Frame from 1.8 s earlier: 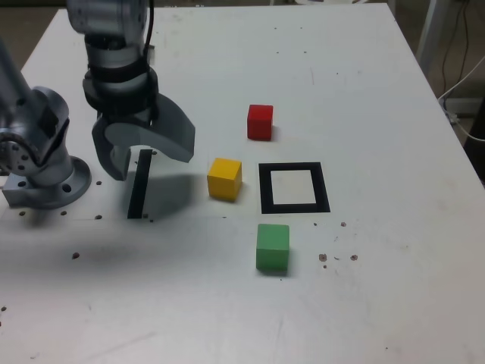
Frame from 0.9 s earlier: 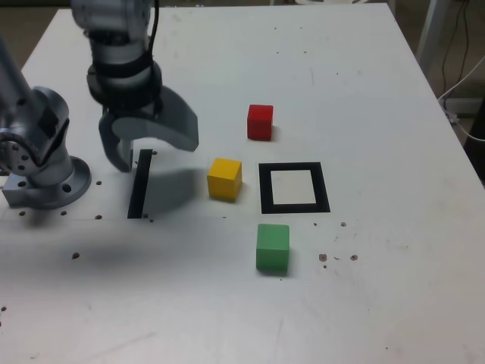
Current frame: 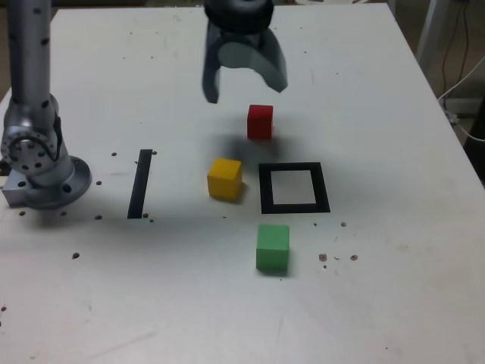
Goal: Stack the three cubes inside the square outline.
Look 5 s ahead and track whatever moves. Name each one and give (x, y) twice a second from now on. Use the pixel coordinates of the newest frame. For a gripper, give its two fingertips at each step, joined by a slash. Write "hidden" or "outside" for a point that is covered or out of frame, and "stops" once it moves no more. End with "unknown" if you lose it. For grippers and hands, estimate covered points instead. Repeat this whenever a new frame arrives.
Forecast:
red cube: (260, 122) (260, 122) (260, 122) (260, 122) (259, 122) (270, 139) (281, 155) (292, 171) (292, 175) (296, 176) (296, 176)
gripper: (276, 102)/(219, 93) (281, 124)/(229, 114) (275, 132)/(237, 124) (262, 132)/(246, 128) (259, 131)/(249, 129) (268, 136)/(256, 134) (294, 175)/(281, 173) (292, 180)/(279, 179) (332, 187)/(275, 179) (334, 182)/(270, 174) (288, 147)/(220, 136)

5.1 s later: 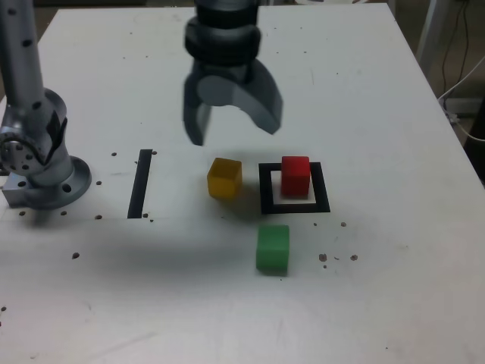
yellow cube: (224, 179) (224, 179) (221, 179) (218, 179) (225, 169) (266, 154) (294, 150) (294, 149) (296, 152) stops
gripper: (273, 147)/(205, 135) (243, 181)/(188, 169) (238, 187)/(198, 177) (221, 182)/(206, 178) (224, 176)/(215, 175) (268, 150)/(259, 149) (293, 150)/(283, 148) (291, 153)/(282, 152) (312, 159)/(286, 156) (341, 164)/(277, 156) (343, 154)/(275, 147)

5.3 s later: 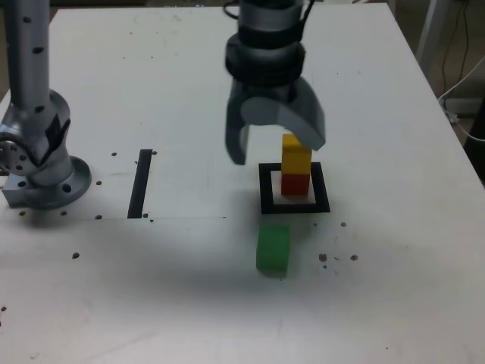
green cube: (273, 247) (273, 247) (273, 247) (272, 247) (270, 247) (261, 215) (260, 152) (281, 125) (292, 125) (298, 129) (298, 131)
gripper: (319, 160)/(248, 152) (298, 206)/(224, 202) (301, 249)/(237, 242) (289, 250)/(248, 245) (279, 253)/(259, 250) (264, 231)/(250, 230) (268, 153)/(254, 152) (286, 126)/(273, 125) (299, 129)/(284, 129) (305, 133)/(287, 132) (327, 138)/(286, 137)

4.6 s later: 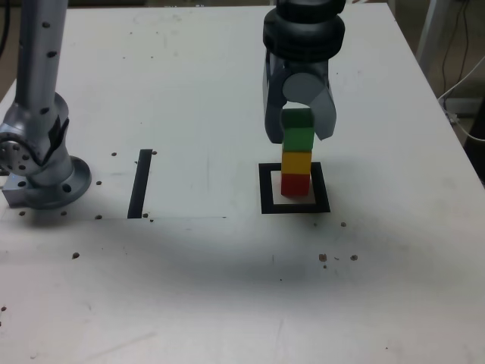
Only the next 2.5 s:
gripper: (305, 134)/(287, 134) (338, 138)/(285, 137) (355, 135)/(284, 134) (326, 113)/(251, 110) (244, 121)/(171, 112) (171, 171)/(103, 158)

